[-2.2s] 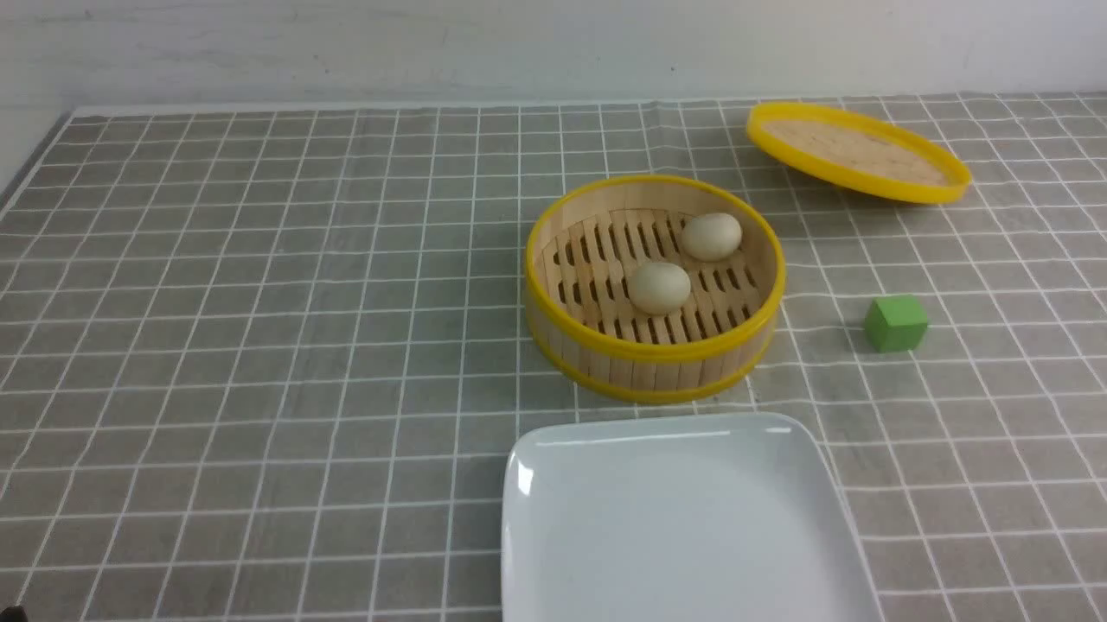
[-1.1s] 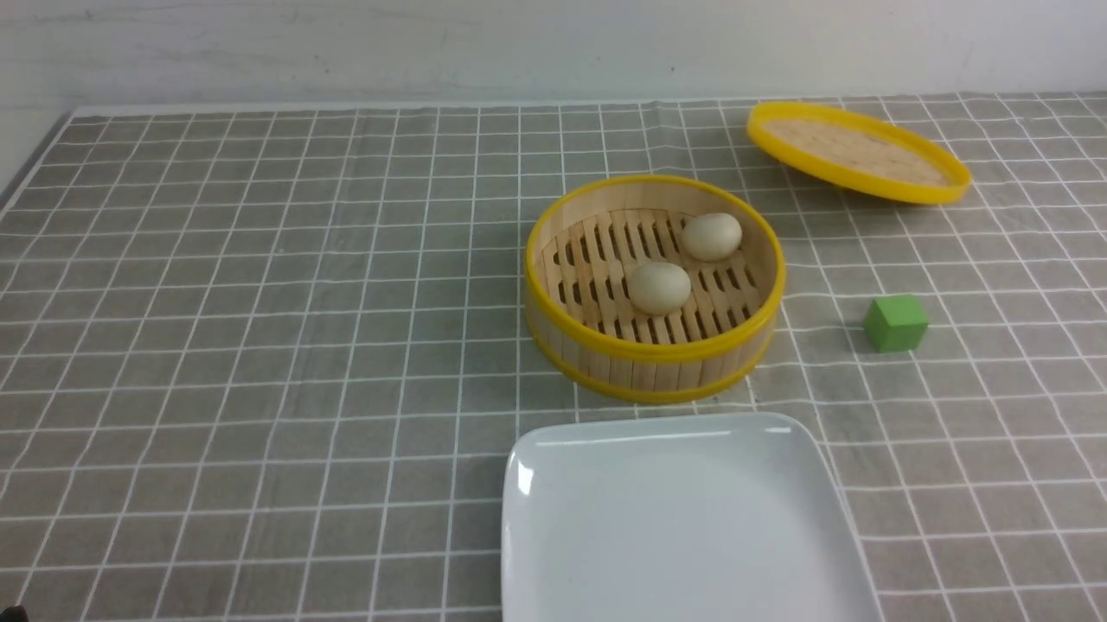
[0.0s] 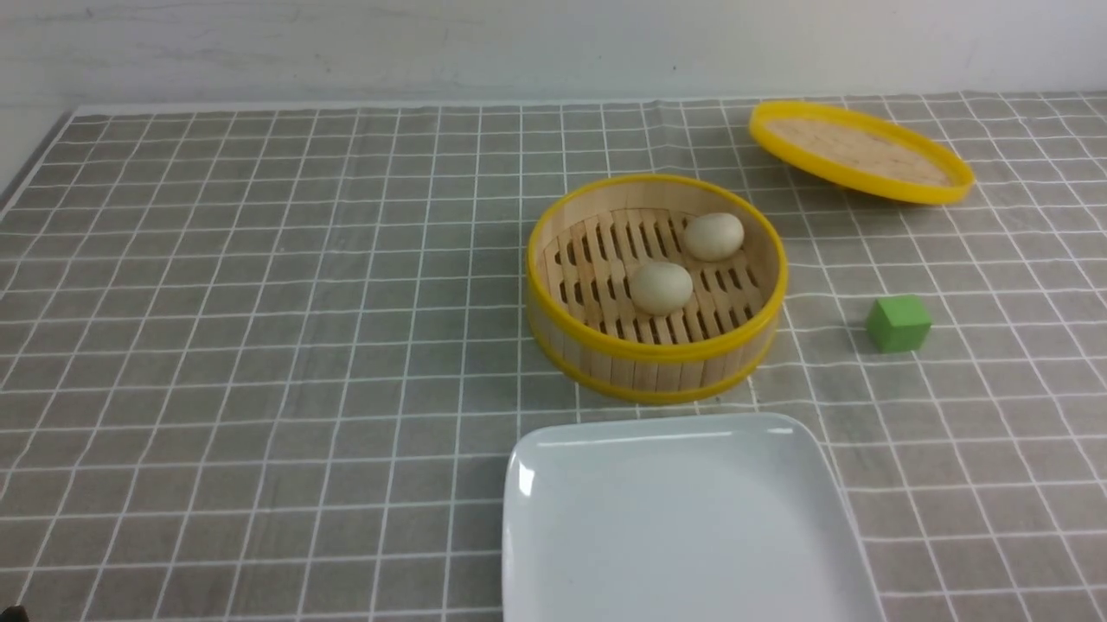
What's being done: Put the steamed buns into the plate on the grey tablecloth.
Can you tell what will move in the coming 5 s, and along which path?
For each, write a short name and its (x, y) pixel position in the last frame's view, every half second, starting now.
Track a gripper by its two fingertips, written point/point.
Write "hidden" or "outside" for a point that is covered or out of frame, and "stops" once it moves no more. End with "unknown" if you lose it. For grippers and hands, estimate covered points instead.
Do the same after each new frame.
steamed bun: (711, 237) (711, 237) (711, 237) (711, 237) (714, 238) (760, 157) (744, 414) (700, 604) (678, 575) (671, 565) (675, 567)
robot's right gripper: outside outside (829, 264)/(849, 259) (725, 214)/(764, 199) (699, 239)/(730, 226) (766, 136)/(769, 134) (749, 460)/(752, 458) (685, 607)/(691, 603) (665, 537)/(710, 507) (652, 324)/(705, 292) (628, 301)/(671, 277)

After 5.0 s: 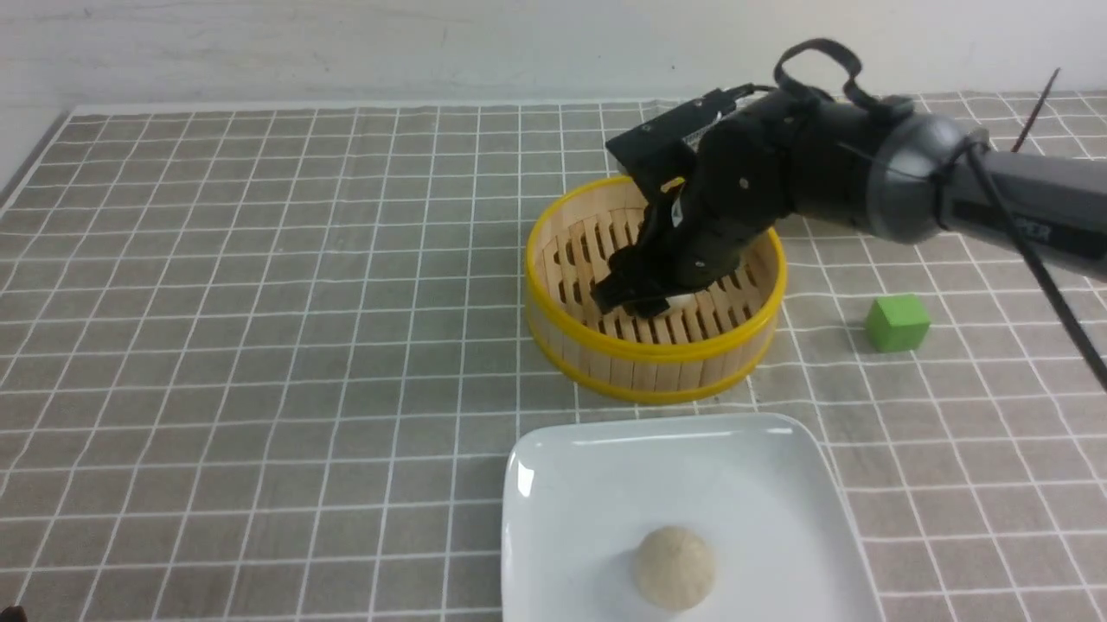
steamed bun: (662, 287) (680, 252) (777, 428) (779, 566) (770, 549) (768, 536) stops
robot's right gripper: (628, 301)/(671, 277) (683, 233)/(686, 231) (809, 445)/(813, 444) (765, 569)/(769, 567) (766, 519)/(797, 500) (851, 365)/(864, 356) outside outside outside outside outside

